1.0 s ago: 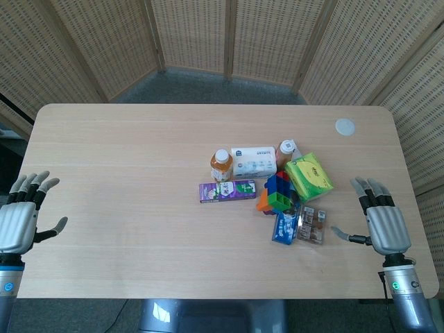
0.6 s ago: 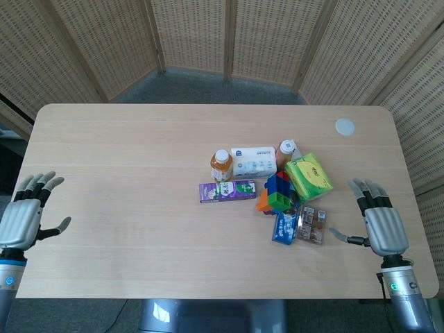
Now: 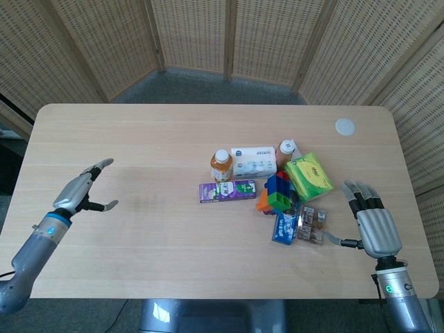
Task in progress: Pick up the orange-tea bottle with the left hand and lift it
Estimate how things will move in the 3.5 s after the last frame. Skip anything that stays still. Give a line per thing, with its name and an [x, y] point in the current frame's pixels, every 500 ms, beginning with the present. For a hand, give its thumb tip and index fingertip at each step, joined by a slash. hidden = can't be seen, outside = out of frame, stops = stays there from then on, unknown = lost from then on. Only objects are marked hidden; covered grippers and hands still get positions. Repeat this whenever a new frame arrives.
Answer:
orange-tea bottle: [221, 166] [221, 166] [221, 166] [222, 166] [221, 167] [205, 158] [179, 143] [144, 135]
left robot hand: [117, 202]/[112, 160] [166, 187]/[160, 147] [207, 181]/[198, 142] [228, 180]/[220, 143] [231, 179]/[225, 150] [215, 165]/[207, 145] [190, 150]/[186, 131] [155, 144]/[154, 120]
right robot hand: [324, 232]/[342, 185] [332, 230]/[351, 182] [348, 230]/[371, 183] [361, 230]/[390, 184] [373, 231]/[404, 186] [371, 230]/[403, 185] [359, 228]/[386, 182] [348, 228]/[373, 181]

